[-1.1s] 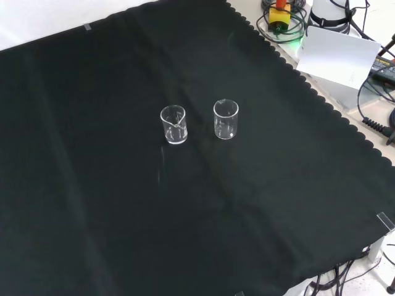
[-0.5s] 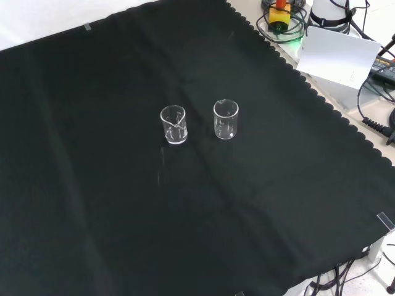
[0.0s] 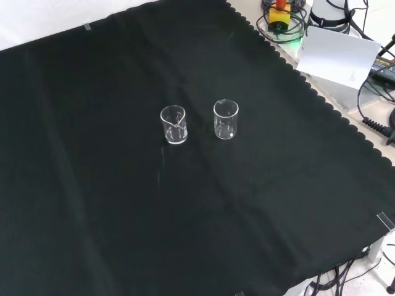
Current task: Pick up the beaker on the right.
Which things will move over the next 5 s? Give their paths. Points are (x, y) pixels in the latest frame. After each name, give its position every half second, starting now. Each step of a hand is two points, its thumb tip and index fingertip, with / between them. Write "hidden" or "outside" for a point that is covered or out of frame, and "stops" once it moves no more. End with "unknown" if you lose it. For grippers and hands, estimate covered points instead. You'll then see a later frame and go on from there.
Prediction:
white and black robot hand: outside outside outside (172, 36)/(127, 31) (174, 58)/(126, 55) (178, 78)/(130, 79) (184, 90)/(137, 95) (187, 98)/(144, 105) (189, 103)/(145, 110) (191, 107)/(147, 116) (192, 112)/(148, 121)

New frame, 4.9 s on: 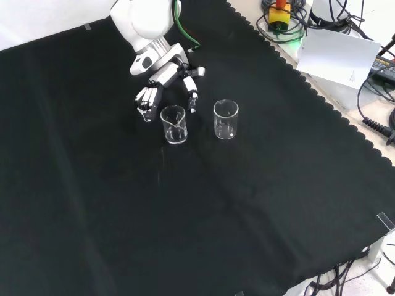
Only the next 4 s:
clear glass beaker: (175, 125) (175, 125) (175, 125) (175, 125) (173, 121) (168, 113) (163, 104) (162, 91) (164, 81)
white and black robot hand: (192, 111)/(148, 120) (192, 115)/(147, 123) (193, 119)/(149, 129) (192, 121)/(152, 132) (190, 120)/(153, 130) (186, 114)/(149, 121) (182, 108)/(146, 112) (182, 96)/(146, 99) (183, 86)/(147, 89)

